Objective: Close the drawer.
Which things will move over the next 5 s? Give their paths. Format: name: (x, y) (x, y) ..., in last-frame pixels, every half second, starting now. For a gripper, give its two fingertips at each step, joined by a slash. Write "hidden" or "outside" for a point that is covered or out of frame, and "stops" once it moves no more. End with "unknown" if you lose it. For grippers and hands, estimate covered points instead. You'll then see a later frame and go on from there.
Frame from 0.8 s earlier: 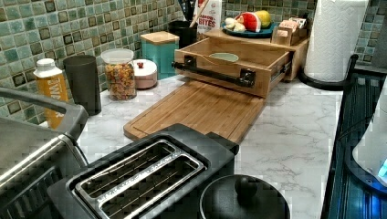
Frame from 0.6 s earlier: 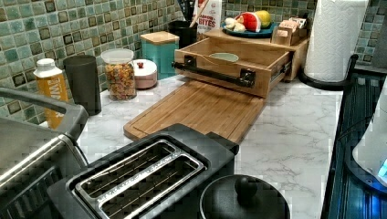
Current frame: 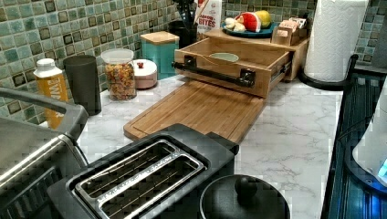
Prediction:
wooden drawer with black handle: (233, 65) (233, 65) (233, 65) (233, 65) (233, 65) (233, 65) (233, 65) (236, 63) (242, 60) (247, 56) (251, 54)
black robot gripper: (186, 28)/(190, 28) (180, 43)/(183, 43) (181, 54)/(184, 54) (182, 65)/(185, 64) (182, 78)/(185, 78) (186, 86)/(190, 86) (193, 88)/(196, 88) (200, 83)/(204, 83) (211, 78)/(214, 78) (220, 73)/(224, 73) (227, 69)/(231, 69)

